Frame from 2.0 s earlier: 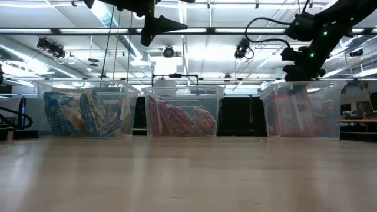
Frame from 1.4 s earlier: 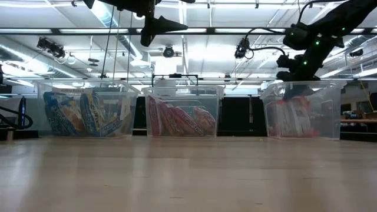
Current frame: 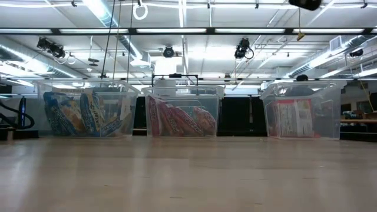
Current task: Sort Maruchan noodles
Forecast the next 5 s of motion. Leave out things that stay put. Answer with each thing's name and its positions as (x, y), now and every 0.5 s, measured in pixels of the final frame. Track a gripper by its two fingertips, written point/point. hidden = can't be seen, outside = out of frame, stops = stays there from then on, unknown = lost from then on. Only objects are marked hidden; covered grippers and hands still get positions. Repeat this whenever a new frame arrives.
orange Maruchan ramen packet: hidden hidden hidden hidden hidden hidden hidden (303, 45) (303, 70) (303, 94) (303, 114)
robot's right gripper: outside outside outside outside outside outside outside (303, 24)/(303, 24) (309, 37)/(309, 37) (302, 78)/(302, 78) (298, 97)/(298, 97)

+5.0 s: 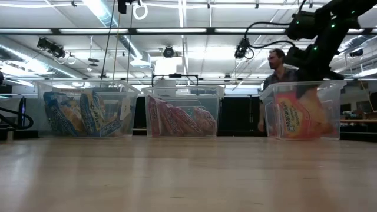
robot's left gripper: outside outside outside outside outside outside (82, 10)/(82, 10) outside (92, 40)/(91, 40) (91, 46)/(91, 45) (92, 46)/(91, 45)
robot's right gripper: (298, 97)/(298, 97) (286, 78)/(293, 81) (268, 24)/(271, 30) outside outside outside outside (310, 11)/(305, 14) (303, 25)/(299, 28) stops

